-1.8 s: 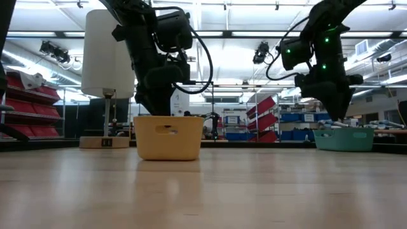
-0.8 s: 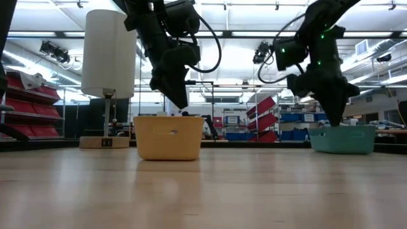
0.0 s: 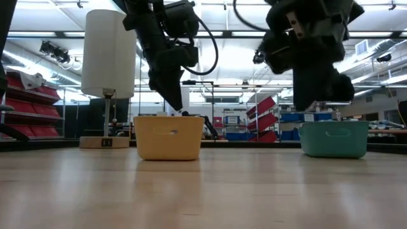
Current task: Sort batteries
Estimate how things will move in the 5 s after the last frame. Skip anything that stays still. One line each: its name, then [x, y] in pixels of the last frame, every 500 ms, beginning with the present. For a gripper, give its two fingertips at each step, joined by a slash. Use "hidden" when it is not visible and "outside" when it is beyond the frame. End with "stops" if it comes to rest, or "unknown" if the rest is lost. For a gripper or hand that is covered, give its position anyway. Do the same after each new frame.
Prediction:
green plastic basket: [333, 139] [333, 139] [326, 139] [296, 139] [293, 139] [290, 139] [283, 139] [270, 139] [258, 139] [249, 139] [243, 139]
robot's left gripper: [178, 110]/[180, 109] [176, 111]/[178, 109] [149, 116]/[149, 115] [134, 116]/[134, 116] [134, 97]/[134, 94] [121, 114]/[121, 110] [149, 128]/[151, 122] [148, 132]/[151, 126] [151, 123]/[154, 114] [109, 141]/[109, 138] [128, 152]/[129, 147]
robot's right gripper: [297, 106]/[298, 107] [322, 122]/[322, 122] [306, 145]/[307, 146] [267, 132]/[267, 133] [258, 92]/[259, 93] [349, 97]/[350, 97] [321, 127]/[321, 127] [296, 142]/[296, 142] [266, 128]/[266, 128] [319, 131]/[319, 131] [266, 137]/[266, 137]

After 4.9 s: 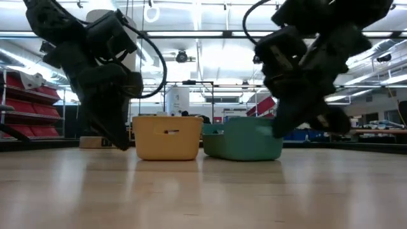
yellow plastic basket: [167, 137] [170, 137] [173, 137] [179, 138] [181, 138] [180, 138] stops
robot's left gripper: [126, 150]/[127, 145] [133, 153]/[135, 149] [142, 149]/[144, 145] [153, 151]/[155, 147] [143, 157]/[145, 152] [138, 160]/[139, 155] [126, 150]/[127, 145] [139, 144]/[142, 141] [155, 144]/[157, 140] [159, 141]/[161, 136] [158, 141]/[161, 135]
robot's right gripper: [275, 134]/[275, 134] [261, 98]/[261, 98] [302, 109]/[302, 109] [310, 140]/[310, 140] [279, 134]/[279, 134] [261, 126]/[261, 126] [264, 127]/[264, 127] [265, 127]/[265, 127] [267, 127]/[267, 127] [267, 127]/[267, 127] [281, 126]/[281, 126]

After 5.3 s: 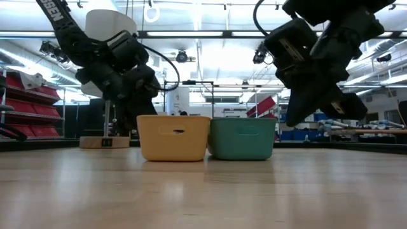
green plastic basket: [241, 139] [241, 139] [241, 139] [241, 139] [244, 139] [244, 139] [244, 139] [244, 139] [245, 139] [251, 139] [247, 139]
robot's left gripper: [159, 135]/[162, 129] [153, 89]/[153, 84] [124, 82]/[123, 81] [143, 124]/[143, 123] [158, 135]/[158, 134] [143, 129]/[142, 129] [152, 89]/[152, 88] [135, 81]/[135, 80] [135, 84]/[135, 83] [132, 118]/[131, 118] [153, 132]/[153, 132]
robot's right gripper: [288, 123]/[288, 123] [279, 92]/[279, 92] [279, 97]/[279, 97] [283, 100]/[283, 100] [284, 102]/[284, 102] [254, 91]/[254, 91] [258, 97]/[266, 103] [251, 124]/[264, 129] [264, 128]/[269, 130] [261, 128]/[267, 129] [261, 125]/[266, 127]

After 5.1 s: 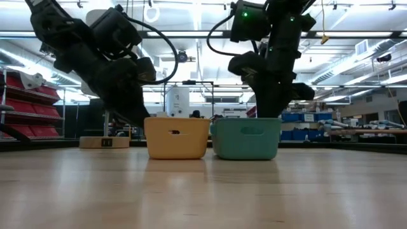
yellow plastic basket: [177, 137] [177, 137] [177, 137] [181, 137] [185, 137] stops
robot's left gripper: [156, 133]/[156, 132] [160, 125]/[160, 124] [129, 134]/[129, 134] [152, 139]/[152, 139] [155, 139]/[156, 139] [154, 88]/[154, 88] [164, 10]/[164, 9] outside [139, 20]/[139, 19] [117, 19]/[117, 19] [111, 57]/[111, 56]
robot's right gripper: [261, 123]/[266, 125] [262, 100]/[267, 103] [291, 84]/[296, 86] [288, 84]/[294, 85] [289, 84]/[294, 85] [271, 52]/[271, 53] outside outside outside outside [312, 13]/[312, 13]

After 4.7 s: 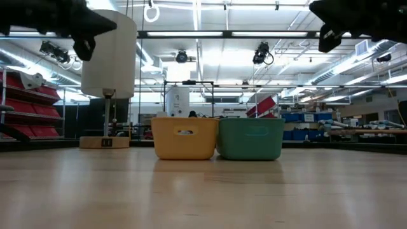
robot's left gripper: [117, 27]/[117, 26] [117, 51]/[117, 50] [110, 54]/[110, 54] [100, 49]/[100, 49] [104, 66]/[104, 65] [103, 72]/[103, 72] [103, 59]/[102, 59] stops
robot's right gripper: [310, 5]/[310, 5] [314, 12]/[314, 12] [323, 20]/[323, 20] [318, 26]/[318, 26] [320, 29]/[320, 29] [320, 33]/[320, 33] [325, 36]/[325, 36] stops

